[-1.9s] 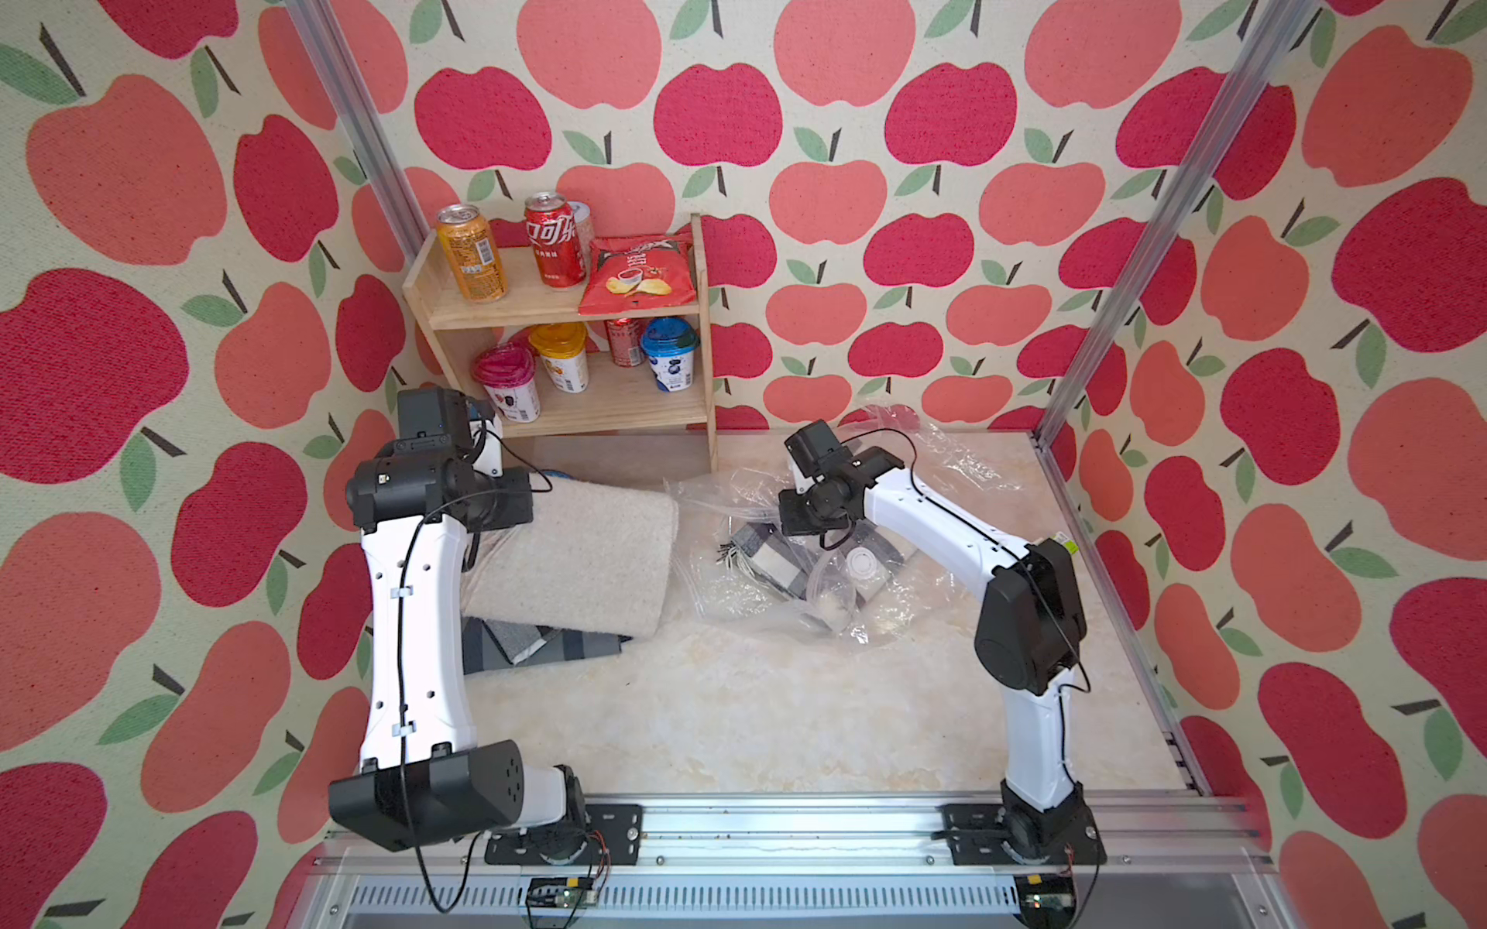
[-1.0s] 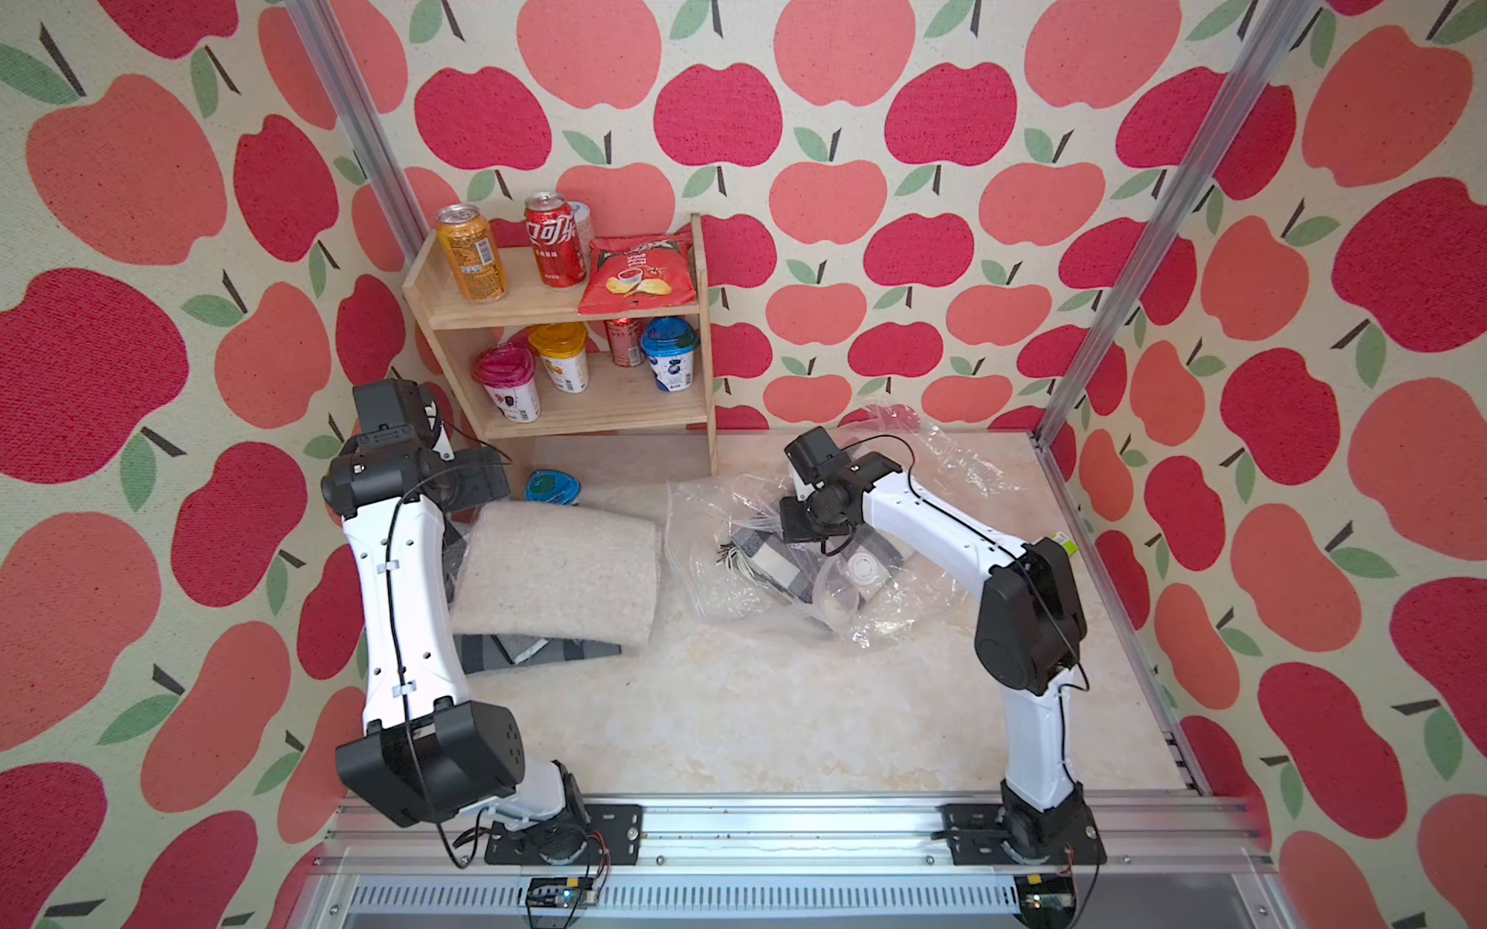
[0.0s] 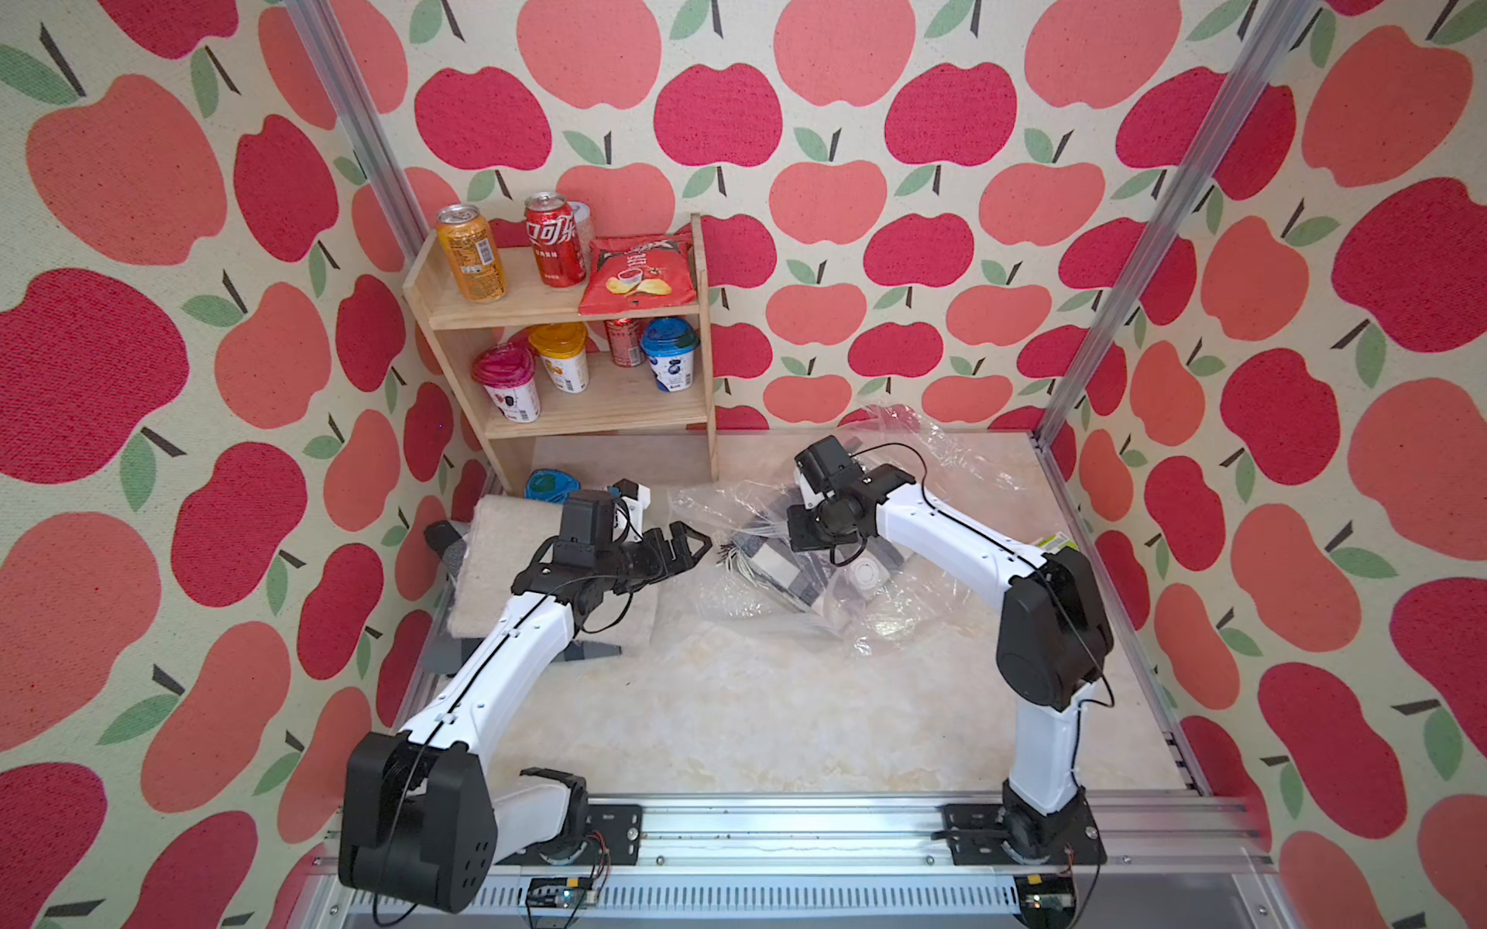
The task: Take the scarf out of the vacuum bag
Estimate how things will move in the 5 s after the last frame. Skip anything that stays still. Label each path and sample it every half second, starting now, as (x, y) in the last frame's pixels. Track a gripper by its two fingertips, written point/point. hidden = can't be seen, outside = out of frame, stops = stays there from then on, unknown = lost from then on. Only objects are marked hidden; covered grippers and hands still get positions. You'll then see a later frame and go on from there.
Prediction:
robot's left gripper: (670, 560)/(710, 542) (737, 564)/(775, 552) (745, 606)/(783, 588) (758, 597)/(792, 575) (773, 590)/(804, 566) (775, 596)/(805, 571) (771, 604)/(801, 579) (774, 597)/(803, 569) stops
robot's right gripper: (798, 538)/(799, 538) (796, 556)/(797, 556) (799, 557)/(800, 557) (802, 557)/(803, 557) (804, 568)/(805, 567) (809, 565)/(810, 565) (805, 542)/(806, 541) (785, 537)/(786, 537) (770, 533)/(771, 533) stops

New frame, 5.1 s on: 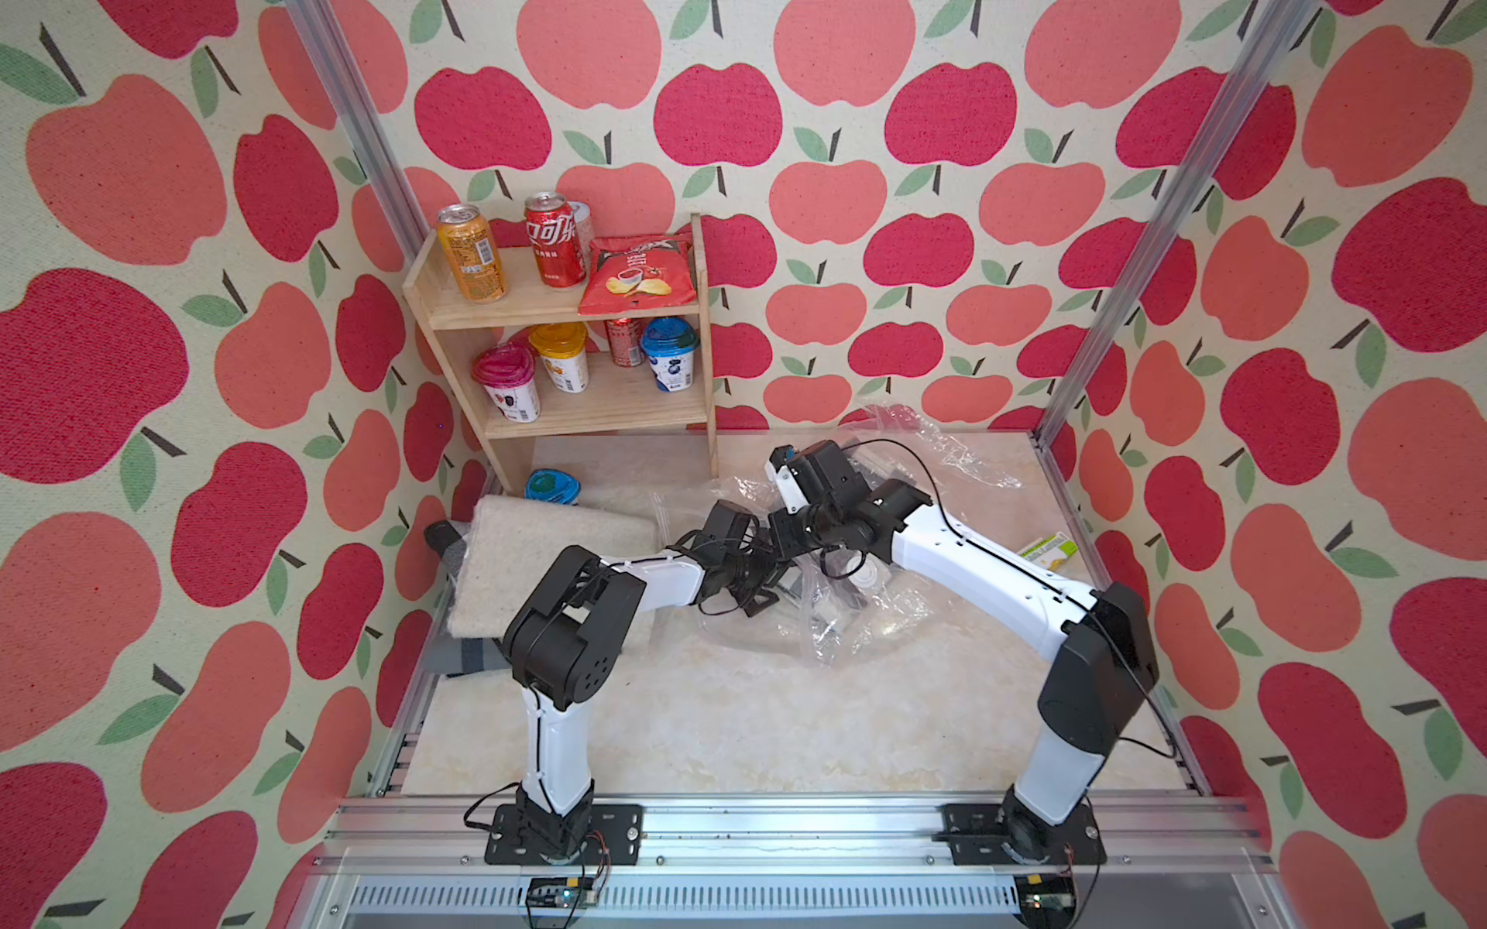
robot's left gripper: (778, 597)/(809, 560) (790, 582)/(799, 571) (803, 547)/(806, 544) (803, 547)/(806, 543) (797, 563)/(812, 545) (801, 559)/(809, 548) (800, 562)/(812, 547) (810, 637)/(834, 612) (832, 646)/(856, 616) (836, 636)/(857, 607) (838, 627)/(851, 608)
robot's right gripper: (771, 533)/(772, 533) (777, 529)/(778, 529) (796, 515)/(797, 514) (803, 504)/(804, 504) stops

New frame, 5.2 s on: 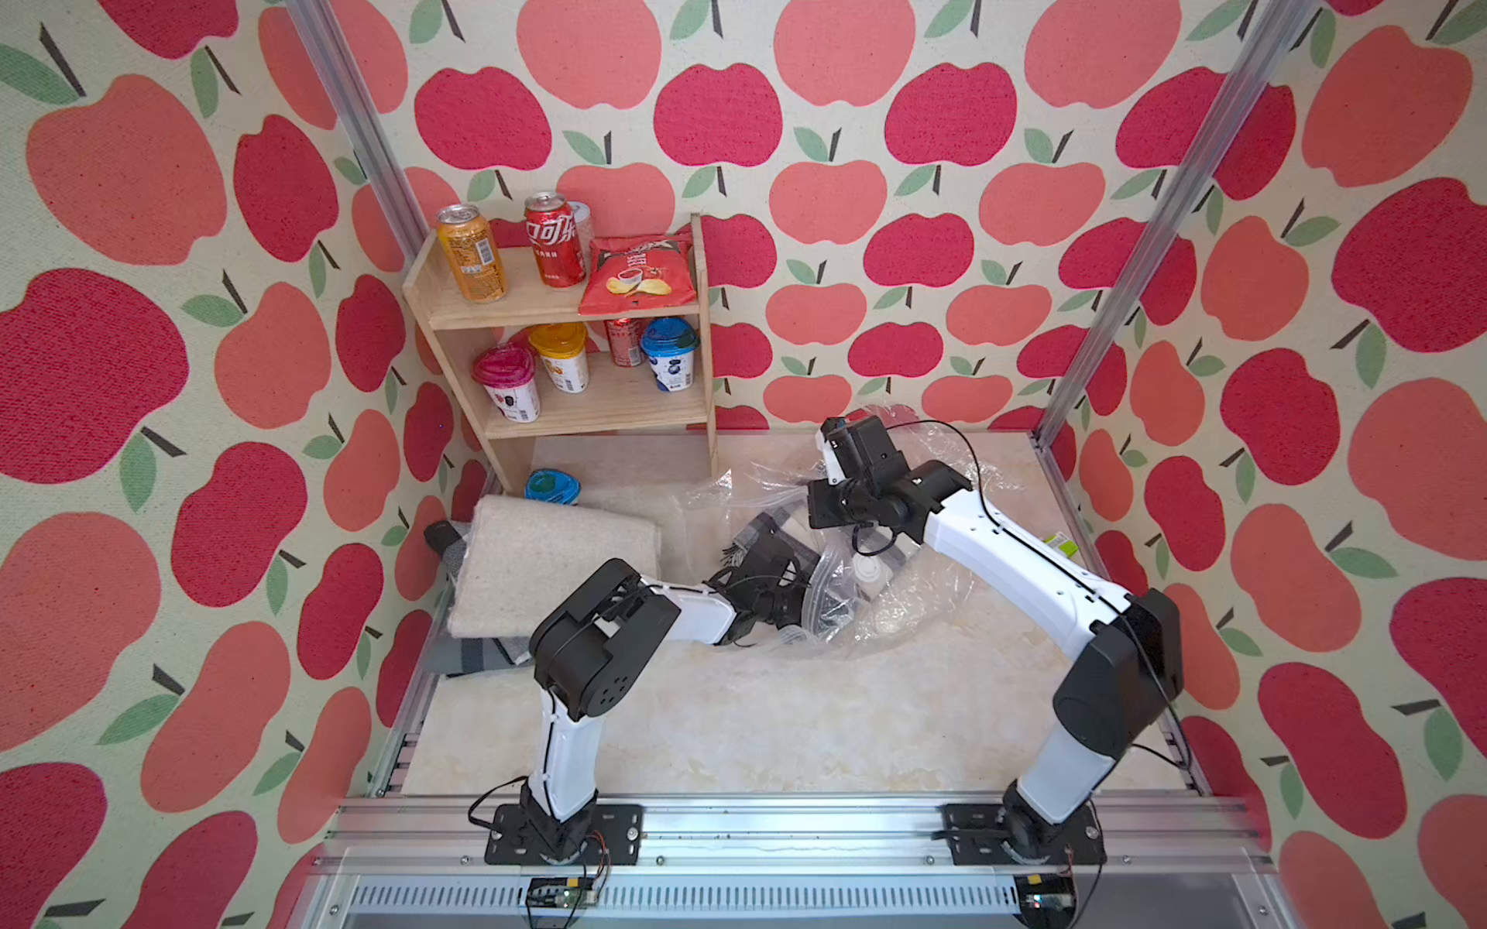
grey and white plaid scarf: (822, 555) (820, 553) (825, 548) (806, 569) (779, 582) (727, 562) (671, 525) (623, 485) (613, 478) (620, 509) (632, 553)
robot's left gripper: (840, 620)/(847, 610) (832, 591)/(833, 589) (815, 562)/(816, 561) (764, 580)/(765, 578) (724, 580)/(726, 579) (694, 497)/(695, 496) (621, 452)/(622, 450) (585, 409)/(586, 407) (567, 404)/(568, 402) (551, 349)/(552, 348) (578, 540)/(579, 540)
robot's right gripper: (814, 503)/(815, 502) (816, 501)/(817, 501) (809, 474)/(810, 474) (801, 487)/(802, 487) (790, 509)/(791, 509) (775, 517)/(776, 517) (771, 516)/(771, 516) (771, 520)/(772, 520) (775, 531)/(776, 531) (780, 533)/(781, 533) (793, 546)/(794, 546)

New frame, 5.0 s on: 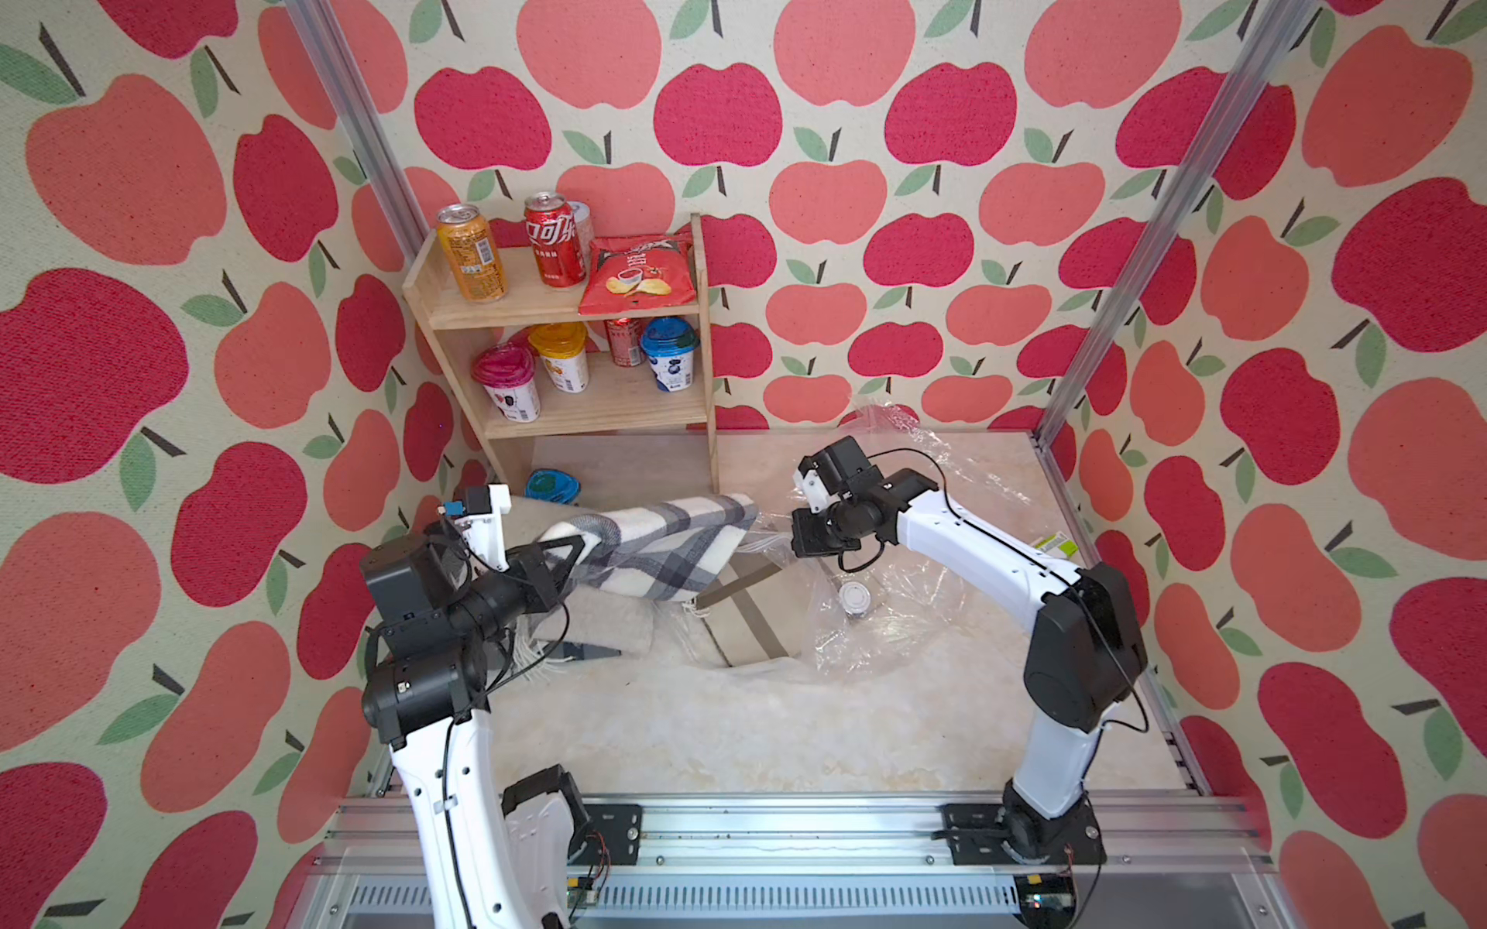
grey and white plaid scarf: (632, 553) (610, 578) (584, 585) (561, 567) (549, 559) (541, 558) stops
beige scarf with brown stripes: (753, 611) (756, 613) (754, 608) (748, 603) (755, 601) (771, 600) (791, 599) (790, 598) (776, 598) (770, 599) (764, 601)
robot's left gripper: (578, 540)/(579, 540) (563, 540)/(565, 540) (532, 538)/(534, 536) (489, 487)/(490, 486) (460, 476)/(462, 475) (468, 476)/(508, 435) (617, 494)/(651, 468) (751, 577)/(793, 570) (739, 616)/(789, 609) (726, 646)/(776, 632) (725, 641)/(772, 621)
robot's right gripper: (793, 546)/(794, 546) (802, 550)/(803, 549) (805, 544)/(806, 544) (804, 538)/(805, 538) (810, 537)/(811, 537) (827, 532)/(828, 532) (863, 521)/(864, 522) (869, 516)/(870, 516) (806, 530)/(807, 530) (798, 542)/(799, 542) (798, 542)/(799, 542)

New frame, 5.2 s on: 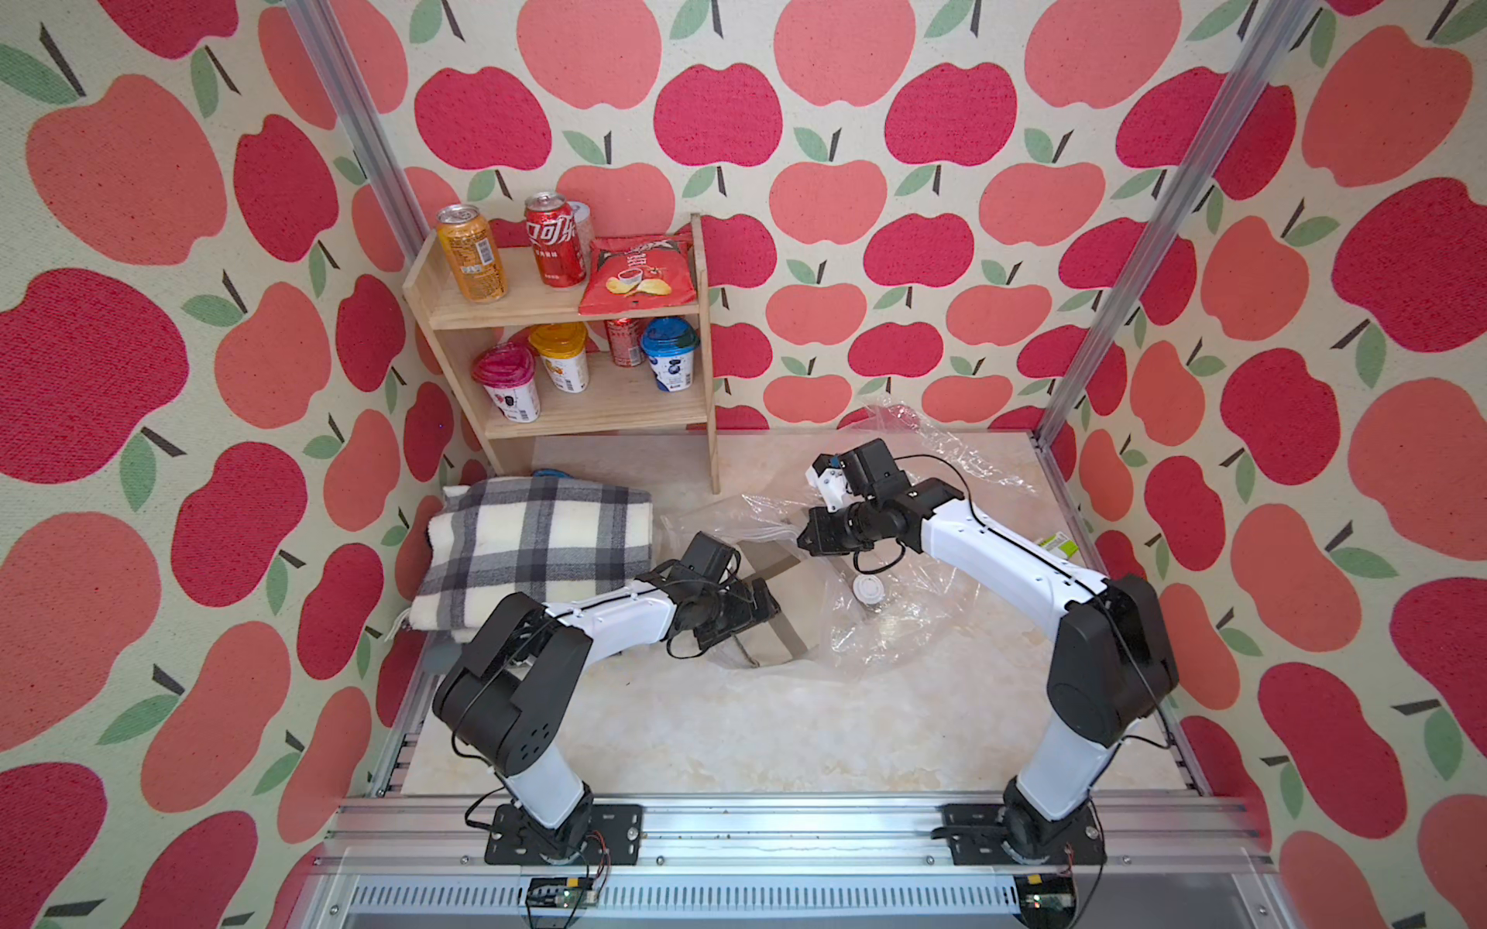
beige scarf with brown stripes: (762, 602) (771, 597) (804, 578) (843, 560) (839, 560) (843, 560) (842, 561) (833, 565) (820, 569) (806, 574) (806, 558)
robot's left gripper: (733, 632)/(778, 610) (767, 626)/(768, 625) (793, 590)/(796, 589) (802, 570)/(804, 569) (793, 564)/(796, 563) (794, 564)/(796, 563) (795, 566)/(798, 565) (787, 574)/(790, 573) (784, 582)/(787, 581) (765, 565)/(768, 565) (767, 528)/(770, 527)
robot's right gripper: (798, 543)/(799, 543) (803, 540)/(804, 540) (842, 518)/(843, 518) (837, 499)/(848, 501) (822, 515)/(853, 507) (904, 520)/(947, 551) (919, 542)/(958, 581) (918, 549)/(955, 589) (919, 545)/(954, 587) (919, 538)/(950, 582) (915, 517)/(933, 565)

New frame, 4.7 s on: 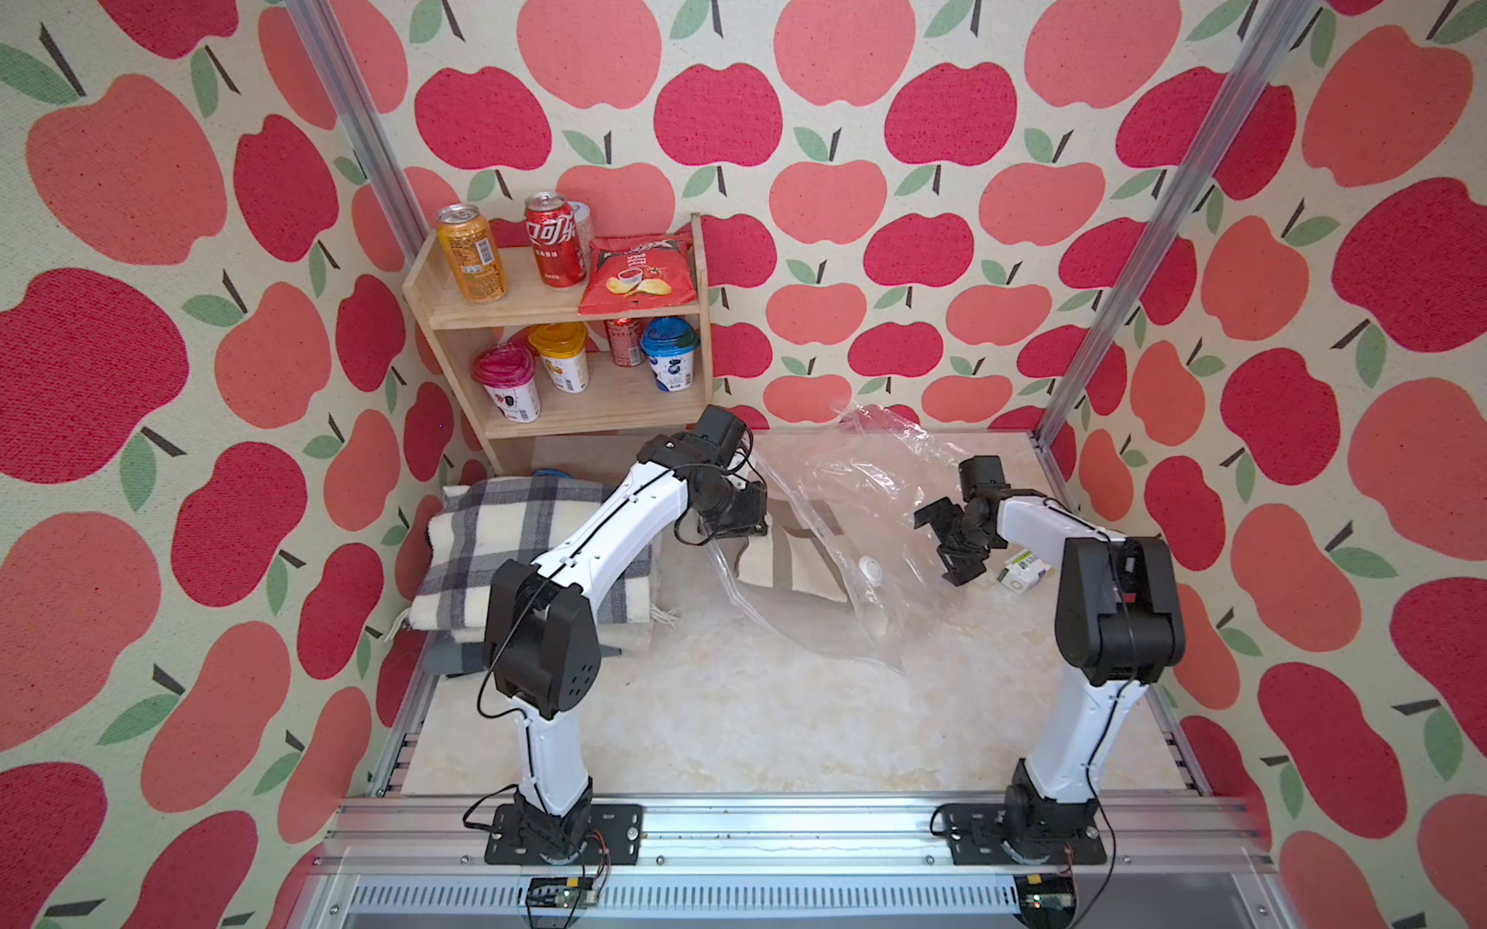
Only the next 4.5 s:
beige scarf with brown stripes: (802, 555) (809, 560) (795, 562) (768, 560) (763, 555) (758, 557) (747, 563) (716, 554) (671, 541) (627, 528)
robot's left gripper: (762, 531)/(765, 531) (771, 538)/(774, 537) (769, 545)/(772, 543) (756, 553)/(759, 553) (753, 541)/(756, 540) (750, 539)/(753, 539) (751, 566)/(754, 566) (753, 525)/(755, 525) (684, 512)/(687, 513) (621, 489)/(624, 490)
robot's right gripper: (917, 529)/(943, 575) (912, 512)/(928, 560) (894, 514)/(920, 559) (821, 498)/(870, 504) (752, 551)/(800, 530) (780, 536)/(781, 536) (779, 504)/(780, 504) (786, 525)/(787, 525) (785, 532)/(786, 532) (781, 542)/(782, 542)

